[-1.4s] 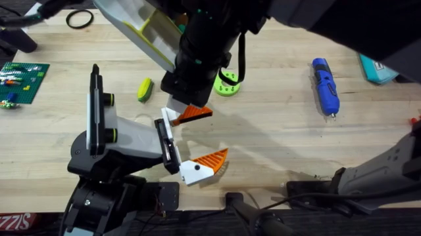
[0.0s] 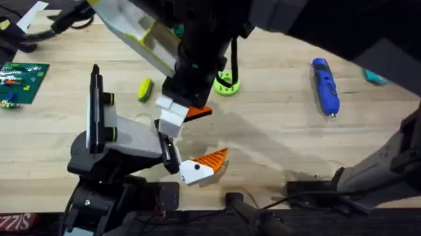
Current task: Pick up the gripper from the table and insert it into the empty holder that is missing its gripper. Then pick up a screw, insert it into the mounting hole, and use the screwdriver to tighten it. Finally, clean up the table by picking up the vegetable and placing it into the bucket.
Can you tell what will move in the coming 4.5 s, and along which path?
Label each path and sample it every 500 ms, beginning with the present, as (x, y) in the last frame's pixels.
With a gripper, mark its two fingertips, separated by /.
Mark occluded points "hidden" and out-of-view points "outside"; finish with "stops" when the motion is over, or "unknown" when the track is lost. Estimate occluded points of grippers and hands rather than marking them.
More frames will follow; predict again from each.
left gripper: (212, 112)/(228, 148) (212, 112)/(228, 148) (212, 112)/(228, 148) (219, 126)/(220, 130) (220, 127)/(220, 129) (220, 127)/(220, 129) (217, 123)/(218, 126) (207, 107)/(211, 113) (188, 90)/(199, 99) (166, 79)/(185, 87)
right gripper: (167, 121)/(170, 113) (167, 121)/(170, 113) (167, 121)/(170, 113) (166, 121)/(171, 111) (166, 121)/(171, 111) (166, 121)/(171, 111) (176, 113)/(186, 98) (203, 90)/(228, 66) (241, 75)/(268, 50) (274, 72)/(305, 56)

